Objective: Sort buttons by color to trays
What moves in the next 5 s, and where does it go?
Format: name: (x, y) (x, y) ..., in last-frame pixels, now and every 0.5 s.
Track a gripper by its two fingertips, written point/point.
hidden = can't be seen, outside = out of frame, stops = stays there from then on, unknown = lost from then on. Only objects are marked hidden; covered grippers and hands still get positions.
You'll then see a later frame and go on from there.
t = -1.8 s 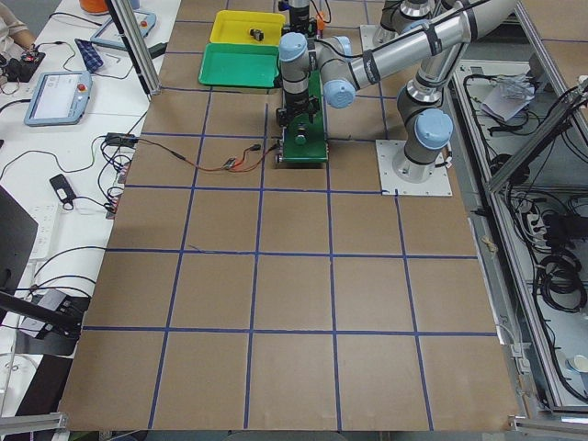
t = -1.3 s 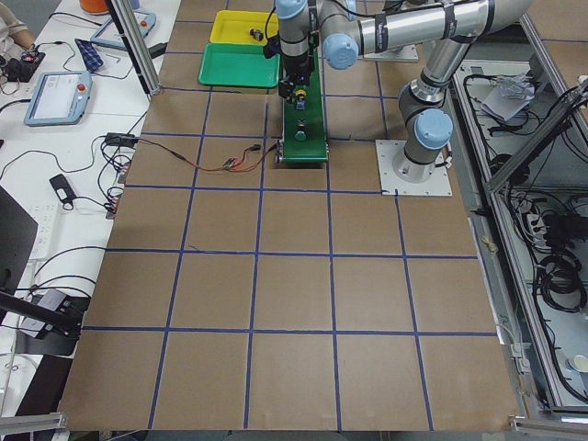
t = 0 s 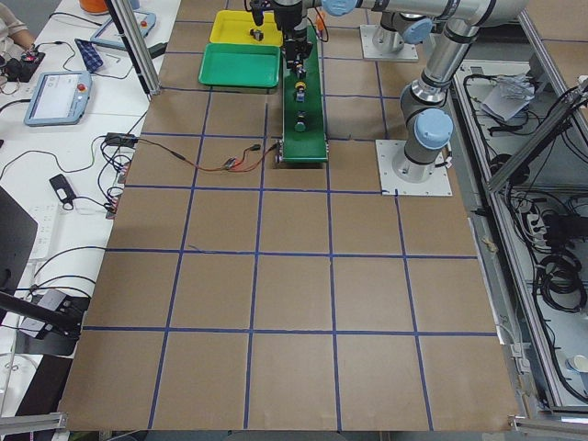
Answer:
green push button: (300, 71) (292, 59) (273, 50) (258, 50) (250, 58) (242, 66) stops
yellow push button: (300, 92) (300, 89) (300, 86) (300, 83) (300, 80) (300, 77) (300, 74) (300, 71) (300, 68) (299, 66) (299, 63)
green push button: (300, 122) (300, 119) (300, 116) (300, 112) (300, 109) (300, 106) (300, 103) (300, 99) (300, 96) (300, 93) (300, 90)
orange cylinder: hidden (300, 36) (299, 34) (299, 31) (299, 29) (299, 26) (301, 24) (304, 22) (307, 20) stops
robot's right gripper: (295, 72)/(301, 70) (288, 62)/(294, 60) (265, 44)/(271, 43) (248, 56)/(255, 54) (244, 55)/(262, 51) (271, 36)/(289, 30) (293, 37)/(311, 31) (292, 53)/(310, 48) (291, 64)/(309, 59) (292, 68)/(309, 62) (294, 71)/(307, 65)

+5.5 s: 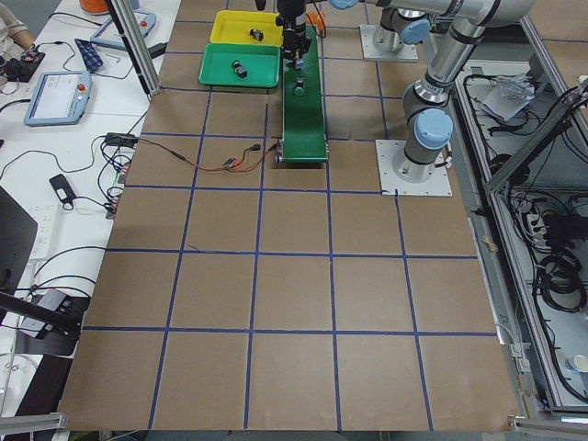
yellow push button: (299, 61) (287, 42) (276, 28) (268, 27) (261, 25) stops
green push button: (300, 87) (299, 85) (299, 82) (299, 78) (299, 75) (299, 72) (299, 69) (299, 66) (299, 63) (299, 60) (299, 57)
robot's right gripper: (293, 67)/(299, 64) (284, 51)/(290, 48) (276, 30)/(282, 27) (269, 15)/(273, 12) (261, 12)/(268, 6) (257, 13)/(269, 5) (269, 17)/(285, 10) (290, 33)/(308, 27) (290, 46)/(308, 40) (289, 54)/(307, 48) (293, 58)/(310, 51)

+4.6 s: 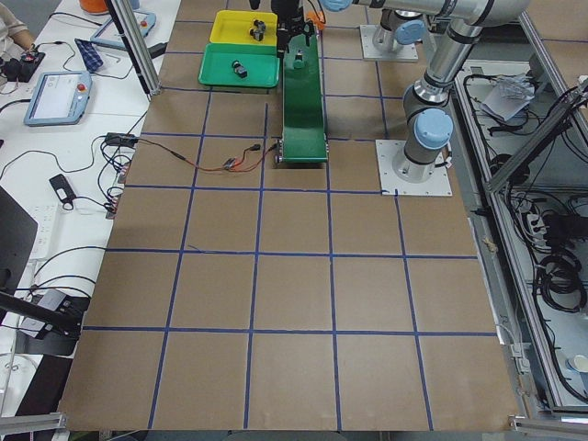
green push button: (299, 60) (299, 56) (295, 54) (281, 52) (267, 51) (261, 56) (262, 66) stops
robot's right gripper: (290, 56)/(308, 49) (293, 58)/(310, 51) (299, 58)/(305, 55) (288, 50)/(294, 47) (263, 49)/(269, 47) (255, 60)/(261, 58) (251, 62)/(265, 54) (257, 43)/(269, 33) (280, 12)/(286, 1) outside outside

